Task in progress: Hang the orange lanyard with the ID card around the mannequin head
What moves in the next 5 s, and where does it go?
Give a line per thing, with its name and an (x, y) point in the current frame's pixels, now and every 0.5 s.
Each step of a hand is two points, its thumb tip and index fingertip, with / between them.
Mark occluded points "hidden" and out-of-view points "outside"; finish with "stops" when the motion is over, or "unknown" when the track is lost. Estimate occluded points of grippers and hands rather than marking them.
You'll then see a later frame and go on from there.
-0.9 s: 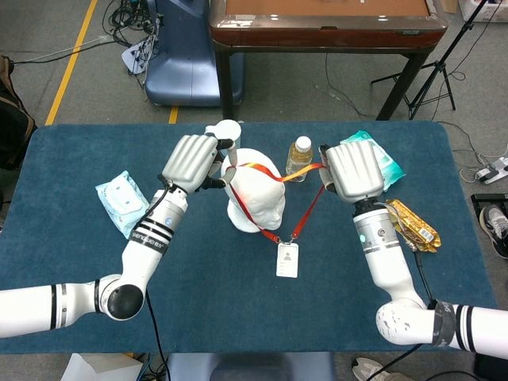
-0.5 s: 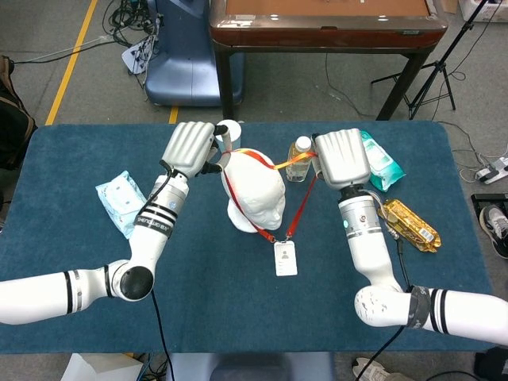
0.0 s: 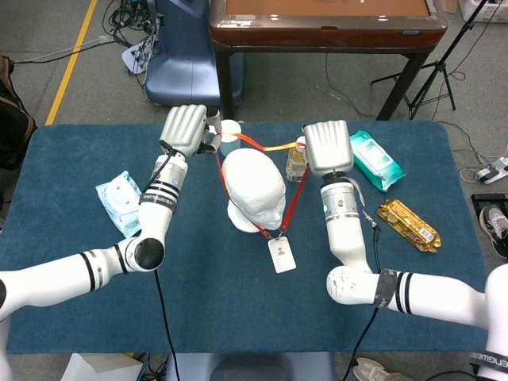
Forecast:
orange lanyard with ID card: (265, 206) (262, 206) (257, 221) (254, 217) (254, 217) (254, 217) (254, 217) (254, 217) (254, 217) (252, 217) (252, 223)
left robot hand: (219, 136)/(219, 131) (214, 135)/(217, 122) (217, 156)/(215, 102) (204, 165)/(203, 108) (153, 190)/(148, 130) (103, 223)/(93, 162) (75, 252)/(60, 197) (72, 263)/(59, 210) (74, 267)/(63, 215) (71, 272)/(62, 221) (76, 275)/(68, 224)
right robot hand: (306, 151)/(306, 144) (302, 148)/(300, 138) (303, 158)/(296, 108) (314, 169)/(304, 113) (341, 201)/(330, 144) (373, 242)/(357, 187) (369, 262)/(350, 224) (340, 265)/(317, 238) (304, 263)/(279, 237) (289, 261)/(271, 237) (294, 276)/(271, 254)

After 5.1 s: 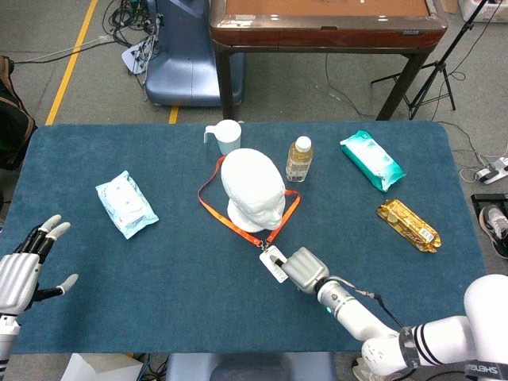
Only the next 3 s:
left robot hand: (77, 275)/(69, 225) (80, 279)/(73, 227) (82, 279)/(75, 228) (79, 276)/(71, 226) (78, 273)/(69, 224) (74, 275)/(62, 227) (75, 286)/(63, 239)
right robot hand: (295, 279)/(271, 257) (311, 282)/(290, 260) (308, 291)/(285, 270) (310, 294)/(287, 272) (356, 277)/(336, 241) (395, 274)/(386, 223) (409, 276)/(410, 226)

